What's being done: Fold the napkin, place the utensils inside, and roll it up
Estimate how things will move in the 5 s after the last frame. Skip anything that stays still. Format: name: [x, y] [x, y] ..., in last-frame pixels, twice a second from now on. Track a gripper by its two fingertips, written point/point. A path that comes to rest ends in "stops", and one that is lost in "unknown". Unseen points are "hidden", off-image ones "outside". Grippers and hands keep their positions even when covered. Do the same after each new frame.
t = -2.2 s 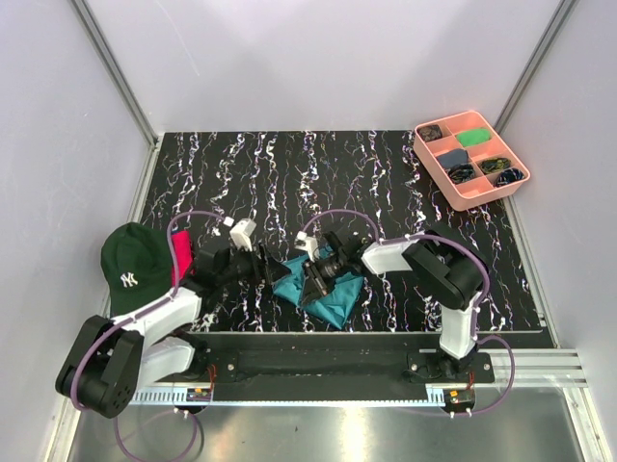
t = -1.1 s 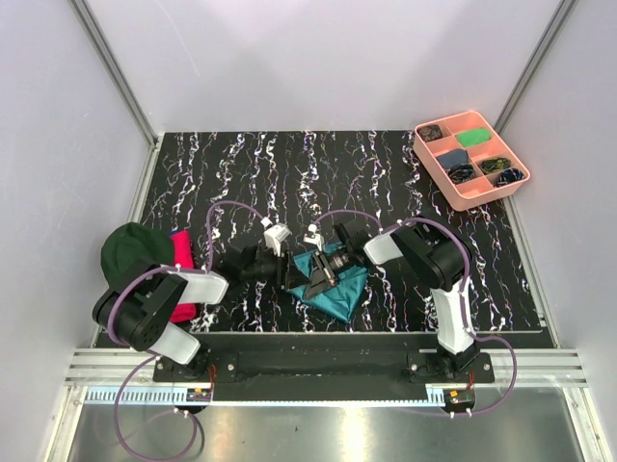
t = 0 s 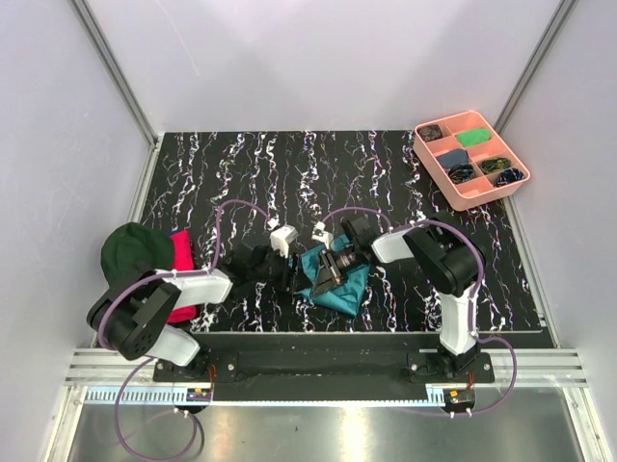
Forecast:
teal napkin: [335, 277] [335, 277] [335, 277] [335, 278] [333, 280] [331, 281] [329, 284] [327, 289] [326, 292] [328, 292] [334, 291]
robot's left gripper: [298, 278]/[312, 284] [283, 273]/[303, 274] [290, 271]/[307, 270] [297, 274]/[301, 274] [299, 277]/[299, 277] [298, 280]/[298, 280] stops
robot's right gripper: [312, 295]/[313, 295] [314, 293]/[315, 293] [314, 293]/[315, 293] [314, 294]/[315, 294] [314, 291]/[320, 289] [326, 291]/[342, 285] [334, 307]/[348, 302] [334, 316]/[349, 314] [336, 323]/[345, 322] [330, 320]/[349, 318] [306, 316]/[327, 296]

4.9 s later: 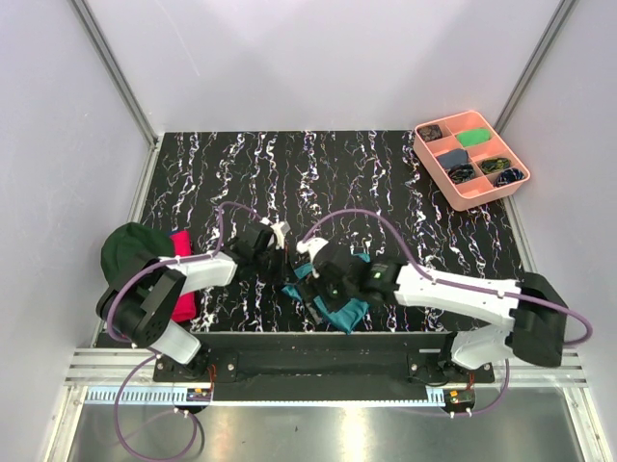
robot's left gripper: [298, 282]/[298, 282] [298, 282]/[298, 282] [297, 282]/[297, 282] [277, 272]/[292, 269] [276, 271]/[290, 271] [289, 268]/[296, 270] [297, 273]/[300, 274] [302, 274]/[304, 275] [305, 276]/[306, 276] stops
robot's right gripper: [307, 314]/[329, 296] [311, 316]/[328, 295] [310, 317]/[318, 309] [305, 315]/[310, 312] [306, 312]/[310, 311] [310, 308]/[313, 308] [310, 307]/[313, 308] [310, 300]/[321, 299] [323, 281]/[339, 272] [323, 303]/[342, 289] [325, 306]/[350, 296]

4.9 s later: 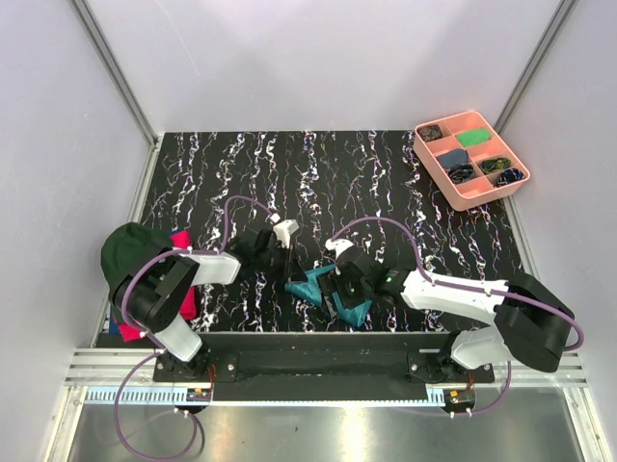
teal napkin: [332, 294] [331, 293] [330, 291] [330, 292] [330, 291] [330, 293] [331, 295] [326, 301] [321, 307] stops
robot's left gripper: [306, 279]/[307, 279] [309, 282]/[309, 282] [308, 282]/[308, 283] [305, 282]/[306, 282] [303, 284]/[304, 284] [303, 284]/[303, 284] [304, 283]/[305, 283] [284, 256]/[300, 254] [273, 274]/[290, 273] [284, 278]/[296, 278] [289, 289]/[300, 290]
robot's right gripper: [323, 307]/[346, 296] [327, 304]/[354, 300] [322, 291]/[348, 290] [324, 288]/[349, 279] [312, 305]/[335, 286] [309, 309]/[330, 288] [318, 307]/[329, 297] [319, 305]/[326, 299] [313, 311]/[318, 307] [310, 313]/[314, 310] [310, 312]/[314, 310]

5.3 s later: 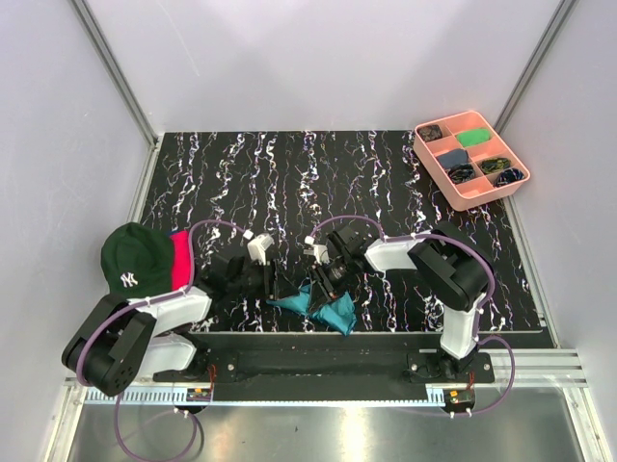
robot's left gripper: [289, 290]/[298, 291] [291, 295]/[294, 295] [293, 297]/[295, 297] [296, 295]/[299, 295] [297, 295]/[299, 295] [282, 284]/[298, 283] [270, 281]/[287, 281] [276, 283]/[289, 285] [282, 287]/[288, 288] [286, 286]/[288, 287] [290, 284]/[292, 284]
robot's right gripper: [310, 312]/[314, 310] [305, 311]/[315, 308] [306, 300]/[322, 292] [309, 298]/[327, 278] [311, 319]/[326, 297] [315, 310]/[320, 302] [310, 312]/[316, 307] [307, 311]/[312, 309] [306, 308]/[312, 307] [302, 303]/[316, 299] [304, 296]/[322, 275]

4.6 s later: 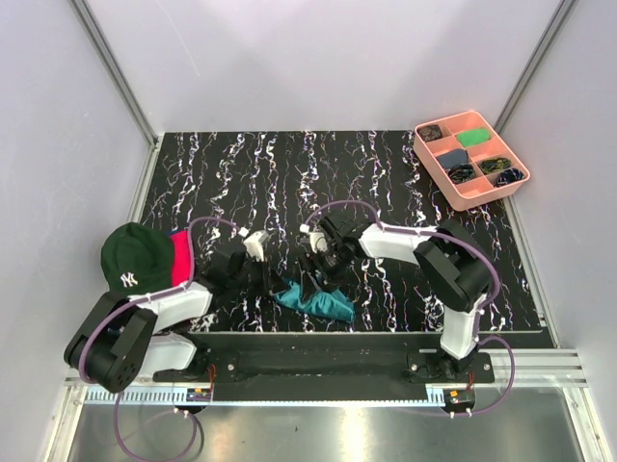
teal napkin: [314, 301] [317, 302] [319, 304] [317, 304] [315, 303] [313, 303] [314, 303] [314, 303] [315, 305] [319, 300] [338, 276]
robot's left gripper: [286, 286]/[288, 286] [291, 283]/[293, 283] [295, 282]/[298, 282] [279, 276]/[295, 274] [271, 277]/[286, 276] [280, 277]/[289, 277] [286, 282]/[289, 282] [286, 284]/[288, 284] [286, 284]/[288, 284] [278, 277]/[294, 275] [246, 262]/[268, 253]
robot's right gripper: [303, 301]/[318, 297] [303, 302]/[321, 279] [314, 315]/[328, 289] [312, 311]/[319, 301] [311, 312]/[317, 306] [308, 308]/[312, 304] [308, 307]/[313, 303] [305, 304]/[323, 286] [308, 321]/[325, 295] [308, 312]/[320, 298] [331, 280]/[345, 275]

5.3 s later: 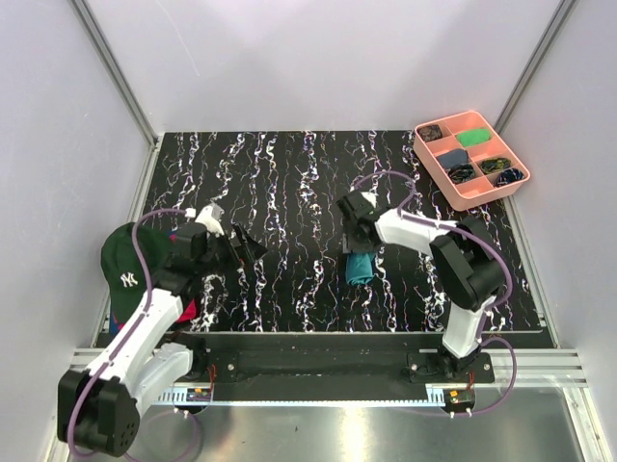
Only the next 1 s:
teal napkin: [360, 249] [365, 238] [366, 234]
robot's left gripper: [241, 257]/[265, 249] [230, 254]/[257, 250] [222, 249]/[249, 254]
robot's right gripper: [351, 252]/[365, 251] [345, 239]/[374, 239] [374, 226]/[404, 223]

